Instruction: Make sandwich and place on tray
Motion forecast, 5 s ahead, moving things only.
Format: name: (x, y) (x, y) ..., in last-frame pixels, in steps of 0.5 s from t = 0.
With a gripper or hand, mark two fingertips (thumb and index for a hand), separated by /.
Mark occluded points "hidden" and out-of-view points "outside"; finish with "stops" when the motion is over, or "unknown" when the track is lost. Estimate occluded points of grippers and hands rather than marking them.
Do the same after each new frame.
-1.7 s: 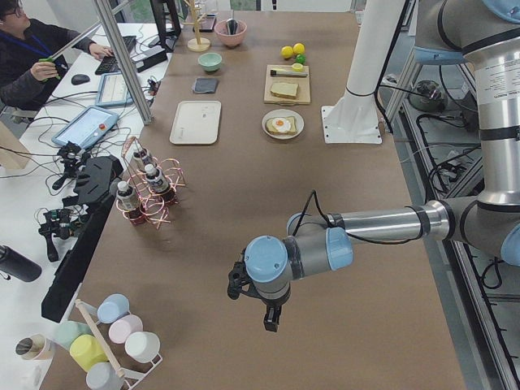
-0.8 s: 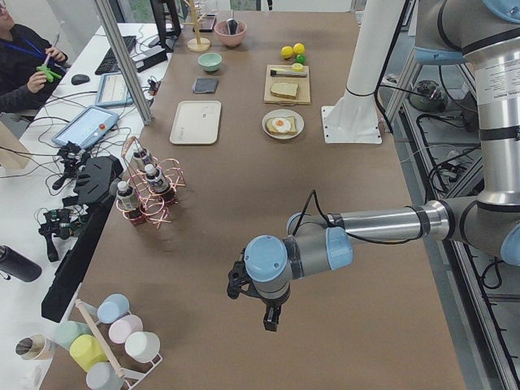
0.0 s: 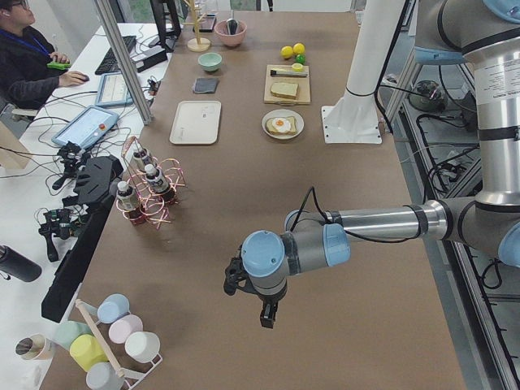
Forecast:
hand on the left: (81, 82)/(89, 78) (81, 81)/(88, 77) (81, 81)/(87, 77) (80, 81)/(86, 77) (80, 81)/(87, 77) (68, 70)/(73, 68) (51, 54)/(55, 56) (54, 44)/(58, 46) (90, 43)/(96, 42) (106, 41)/(113, 39) (106, 40)/(113, 38)
robot's left gripper: (271, 318)/(278, 286) (265, 313)/(273, 281) (259, 302)/(265, 271) (245, 290)/(254, 261) (221, 258)/(235, 231) (202, 229)/(217, 205) (206, 200)/(219, 178) (225, 159)/(232, 139) (240, 140)/(244, 121) (243, 137)/(247, 118) (244, 137)/(248, 119)
robot's right gripper: (273, 12)/(271, 4) (273, 12)/(272, 4) (273, 12)/(271, 4) (270, 11)/(268, 3) (263, 6)/outside (256, 9)/(252, 1) (255, 21)/(252, 15) (255, 42)/(255, 37) (263, 60)/(265, 56) (278, 76)/(280, 72) (286, 83)/(289, 79)

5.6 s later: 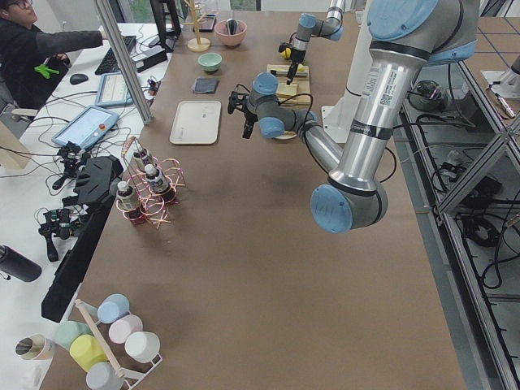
plain bread slice: (284, 90) (284, 90) (283, 88) (280, 82) (279, 82) (280, 92) (281, 102) (282, 108) (283, 113) (284, 118) (284, 118)
hand on the left: (106, 38)/(112, 36) outside outside outside outside outside (41, 70)/(41, 76) (44, 75)/(46, 79) (49, 83)/(52, 84) (53, 91)/(58, 89) (54, 92)/(58, 89)
hand on the right: (55, 57)/(62, 59) (51, 54)/(57, 57) (49, 53)/(54, 56) (49, 52)/(54, 55) (49, 52)/(54, 55) (48, 50)/(53, 54) (48, 49)/(52, 54) (49, 50)/(54, 55) (51, 53)/(56, 58) stops
robot's left gripper: (245, 137)/(249, 119) (245, 137)/(249, 119) (245, 136)/(250, 118) (247, 132)/(251, 114) (247, 128)/(252, 109) (246, 132)/(251, 114) (242, 146)/(247, 127) (239, 157)/(244, 138) stops
robot's right gripper: (289, 85)/(291, 82) (291, 87)/(293, 85) (293, 86)/(293, 85) (288, 78)/(288, 78) (283, 79)/(283, 79) (283, 88)/(283, 88) (285, 96)/(285, 96) (288, 107)/(288, 106) (290, 111)/(290, 111) stops

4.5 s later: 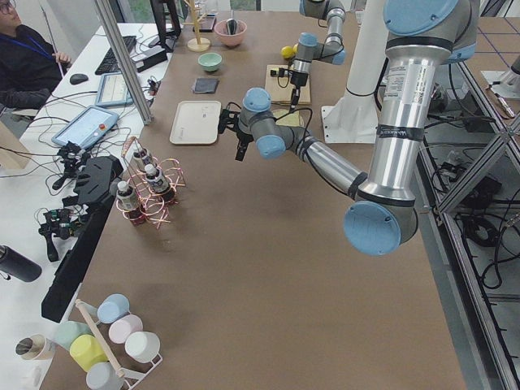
hand on the left: (54, 92)/(58, 89) (54, 92)/(58, 89) (47, 79)/(51, 81) (50, 72)/(55, 74) (67, 78)/(72, 76) (80, 82)/(87, 78) stops
robot's left gripper: (239, 159)/(244, 140) (239, 158)/(245, 139) (239, 157)/(245, 138) (239, 157)/(245, 138) (240, 156)/(245, 137) (251, 147)/(255, 128) (263, 140)/(265, 121) (269, 141)/(271, 123) (278, 147)/(279, 129) (283, 147)/(284, 132) (283, 144)/(284, 137)
robot's right gripper: (292, 114)/(292, 113) (293, 114)/(293, 114) (289, 113)/(289, 112) (289, 113)/(289, 112) (287, 105)/(286, 103) (267, 84)/(268, 79) (252, 48)/(252, 41) (256, 13)/(254, 6) outside stops

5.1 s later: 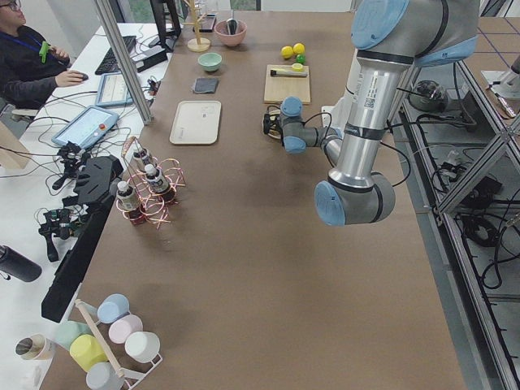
plain bread slice: hidden hidden hidden hidden (212, 106) hidden hidden (196, 112) stops
white plate with egg toast: (283, 124) (277, 122) (271, 119) (246, 115) (218, 111) (194, 113) (193, 115) stops
robot's left gripper: (283, 144)/(284, 137) (282, 138)/(282, 137) (271, 134)/(272, 133) (248, 128)/(248, 127) (217, 126)/(217, 125) (193, 125)/(193, 124) (192, 124)/(192, 123) (193, 124)/(193, 123) (190, 130)/(191, 116) (199, 133)/(201, 116) (227, 139)/(228, 119)

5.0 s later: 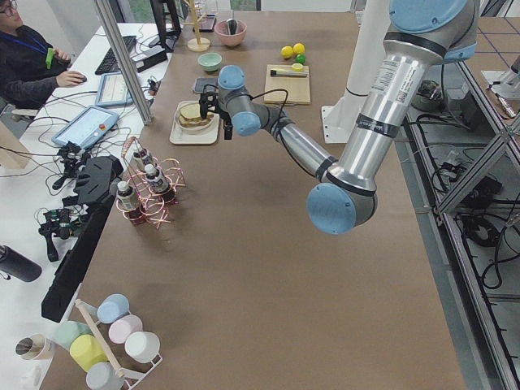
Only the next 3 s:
robot's left gripper: (227, 138)/(227, 119) (229, 189)/(233, 167) (223, 253)/(232, 226) (240, 295)/(248, 265) (257, 314)/(263, 282) (262, 319)/(267, 287) (263, 321)/(268, 289)

